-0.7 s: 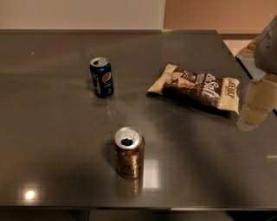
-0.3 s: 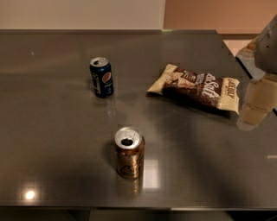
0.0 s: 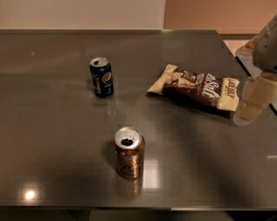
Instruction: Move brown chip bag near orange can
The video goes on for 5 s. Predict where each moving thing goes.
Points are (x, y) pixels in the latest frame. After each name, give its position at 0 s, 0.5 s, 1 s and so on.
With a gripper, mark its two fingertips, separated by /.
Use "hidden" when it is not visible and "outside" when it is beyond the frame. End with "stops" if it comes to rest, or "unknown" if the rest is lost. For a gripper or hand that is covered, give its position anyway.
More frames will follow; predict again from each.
brown chip bag: (195, 89) (195, 89) (195, 89) (195, 89) (195, 89) (196, 88) (195, 86) (196, 85) (195, 93) (188, 102) (178, 114)
robot gripper: (240, 122)/(237, 53) (233, 119)/(232, 56) (222, 118)/(222, 59) (215, 117)/(214, 63) (209, 117)/(209, 66) (207, 107)/(207, 75) (207, 97)/(206, 81) (208, 90)/(208, 85) (206, 93)/(206, 88) (200, 100)/(199, 95) (190, 113)/(189, 107)

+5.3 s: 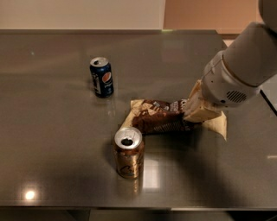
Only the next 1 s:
brown chip bag: (174, 118) (172, 121) (171, 123)
robot gripper: (185, 118)/(184, 111) (183, 123)/(182, 115) (183, 125)/(181, 117)

